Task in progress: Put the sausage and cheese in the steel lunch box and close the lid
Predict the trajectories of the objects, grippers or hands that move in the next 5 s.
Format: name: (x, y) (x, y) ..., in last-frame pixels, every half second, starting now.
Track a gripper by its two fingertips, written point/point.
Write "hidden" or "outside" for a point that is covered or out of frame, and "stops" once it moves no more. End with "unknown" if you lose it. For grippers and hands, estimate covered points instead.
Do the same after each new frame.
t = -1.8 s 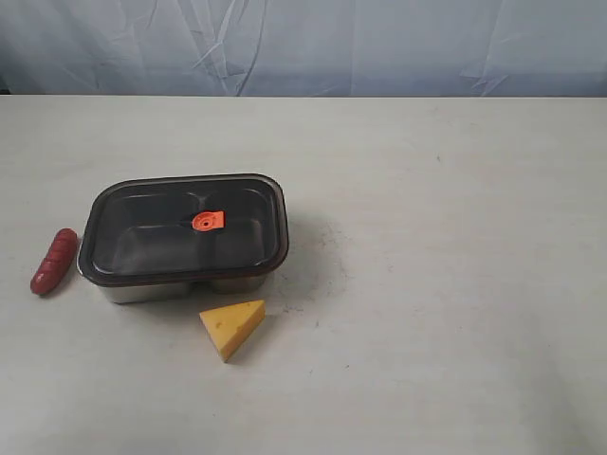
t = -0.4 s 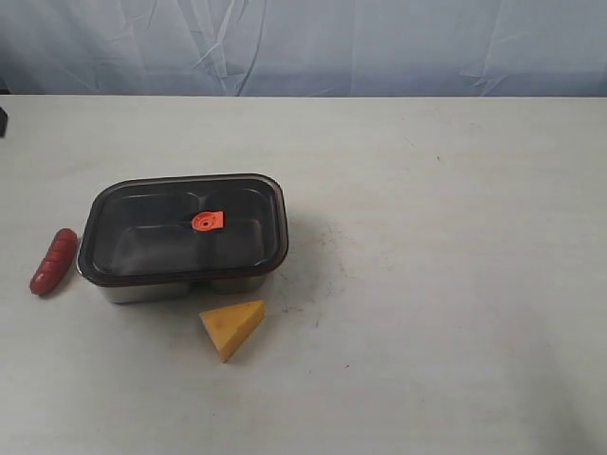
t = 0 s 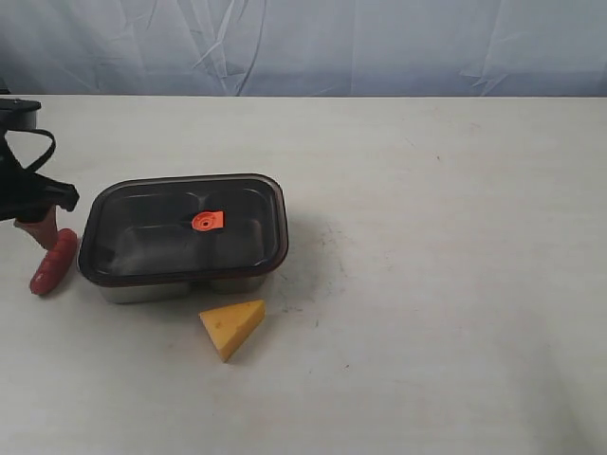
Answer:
robot's left gripper: outside/(55, 242) (12, 241)/(65, 248) outside outside outside outside outside outside outside stops
robot's right gripper: outside outside outside outside outside outside (388, 91)/(416, 107) (368, 10)/(373, 15) (298, 210)/(317, 231) (272, 220)/(292, 242) (262, 225)/(281, 247)

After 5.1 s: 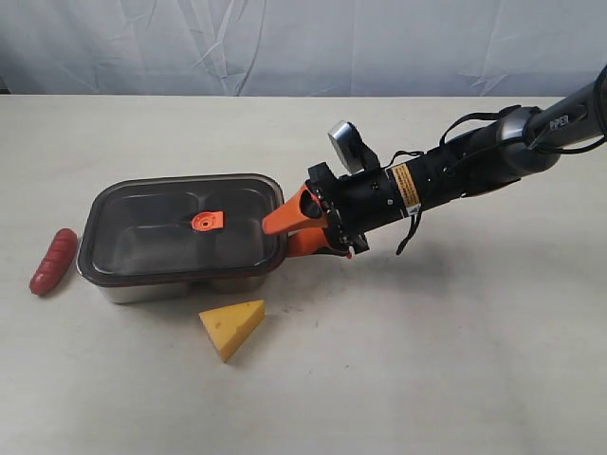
translucent lid with orange valve: (184, 227) (189, 210) (205, 158) (278, 64) (402, 21) (418, 113) (393, 176) (392, 215) (390, 241) stops
robot's left gripper: outside outside outside outside outside outside outside outside outside (4, 204)/(5, 204) (26, 258)/(62, 260)
robot's right gripper: (262, 225)/(281, 246) (271, 236)/(274, 240) (270, 210)/(273, 213) (357, 73)/(361, 76) outside (485, 128)/(489, 120) (438, 207)/(440, 201) (418, 283)/(419, 279) (413, 311)/(425, 278) (432, 196)/(433, 196) (442, 200)/(443, 200)

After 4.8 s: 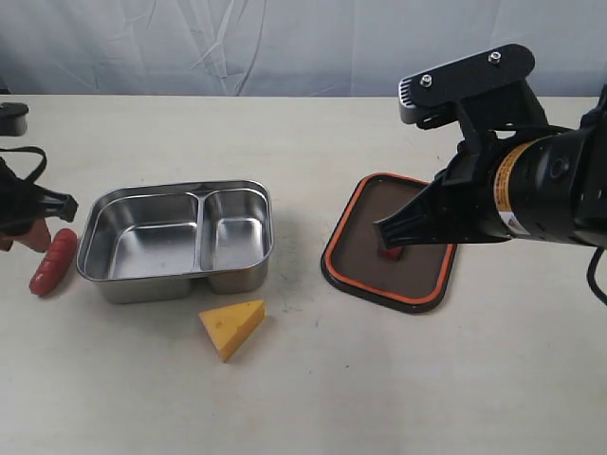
red sausage: (54, 262) (55, 262) (49, 252) (59, 215) (115, 198) (128, 219) (141, 239) (144, 243) stops
yellow cheese wedge: (231, 326) (231, 326) (231, 326) (231, 326) (231, 326) (231, 326) (231, 326) (232, 327) (234, 329) (234, 333) (235, 293)
robot's left gripper: (15, 240)/(51, 242) (41, 267)/(75, 269) (39, 263)/(69, 263) (18, 192)/(50, 191) (111, 205)/(137, 208) (106, 217)/(148, 225) (197, 259)/(226, 284) (216, 285)/(240, 326) (228, 307)/(251, 348) (229, 317)/(247, 350) (230, 303)/(250, 336)
robot's right gripper: (442, 200)/(442, 200) (443, 204)/(444, 204) (445, 208)/(446, 208) (446, 208)/(446, 208) (442, 210)/(443, 210) (442, 211)/(442, 210) (445, 210)/(446, 210) (453, 210)/(454, 210) stops

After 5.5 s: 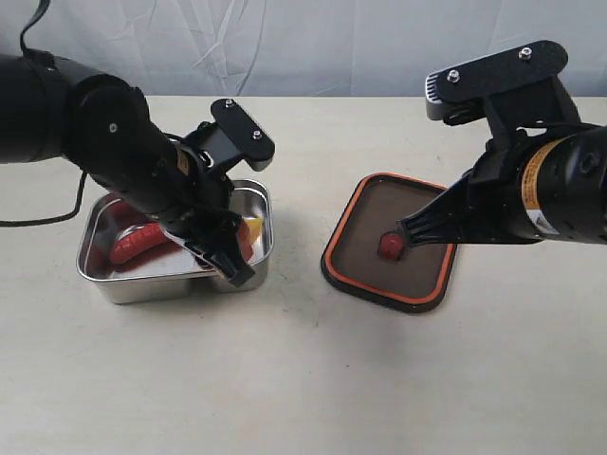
translucent lid with orange valve: (393, 242) (393, 242) (393, 242) (393, 242) (393, 242) (393, 242) (395, 240) (397, 238) (379, 174) (318, 169) (275, 166)
yellow cheese wedge: (237, 241) (234, 224) (238, 239) (241, 248) stops
robot's left gripper: (224, 226)/(248, 259) (228, 205)/(253, 233) (223, 206)/(251, 236) (209, 187)/(209, 188) (197, 190)/(198, 191) (197, 190)/(197, 190) (197, 190)/(197, 190) (195, 198)/(200, 200) (208, 150)/(249, 140) (217, 140)/(257, 129) (215, 140)/(255, 130)
robot's right gripper: (469, 203)/(470, 203) (500, 191)/(502, 190) (486, 195)/(517, 188) (530, 201)/(558, 203) (449, 232)/(491, 234) (436, 244)/(475, 246) (439, 254)/(465, 256) (450, 239)/(460, 240) (434, 178)/(444, 178) (359, 171)/(370, 172) (331, 163)/(341, 163)

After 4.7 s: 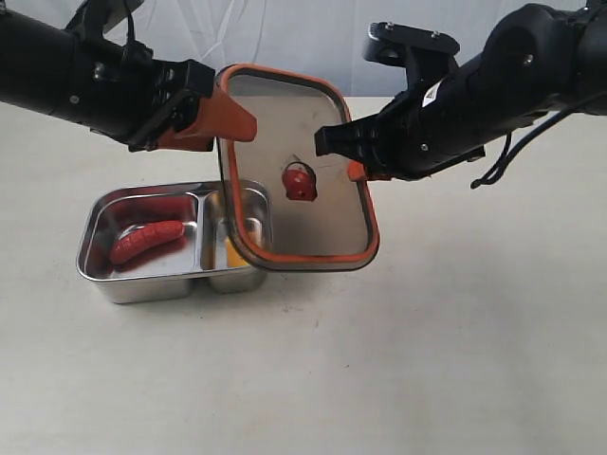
translucent lid with orange valve: (297, 169) (261, 165) (253, 155) (191, 135) (152, 135) (169, 154) (172, 173) (172, 191) (173, 210) (174, 229) (175, 234)
robot's left gripper: (217, 140)/(257, 129) (223, 139)/(246, 134) (223, 138)/(234, 137) (169, 105)/(180, 109) (143, 109)/(152, 121) (162, 130)/(166, 145) (173, 154)/(175, 169) (179, 182)/(181, 196) (183, 220)/(183, 234) (187, 238)/(193, 281) (190, 240)/(197, 284)
robot's right gripper: (350, 173)/(360, 173) (321, 162)/(332, 162) (321, 155)/(336, 155) (334, 119)/(378, 111) (347, 93)/(392, 84) (348, 94)/(394, 85) (357, 115)/(402, 104) (360, 119)/(404, 107) (361, 124)/(405, 112) stops

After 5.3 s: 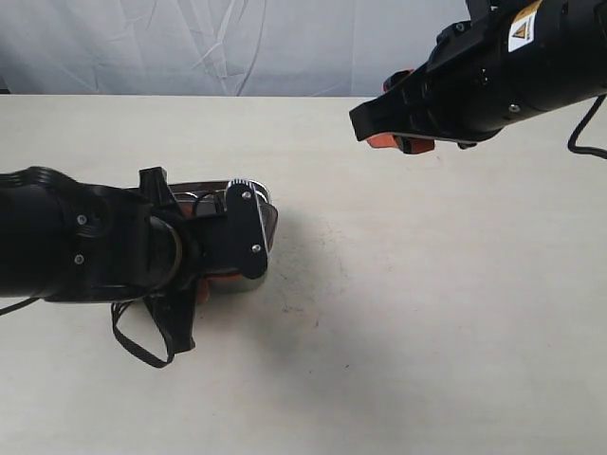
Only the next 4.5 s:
robot's left gripper: (192, 244)/(200, 289) (194, 249)/(201, 293) (197, 251)/(204, 296) (201, 246)/(211, 290) (200, 248)/(211, 292) (199, 252)/(212, 295) (199, 252)/(212, 295) (199, 252)/(212, 295) (196, 253)/(208, 297) (185, 248)/(202, 289)
robot's right gripper: (365, 135)/(409, 122) (364, 137)/(409, 125) (364, 142)/(409, 130) (362, 142)/(407, 131) (342, 154)/(387, 150) (342, 203)/(374, 204) (313, 243)/(313, 243) (277, 272)/(277, 272) (249, 274)/(249, 274) (256, 256)/(256, 256)

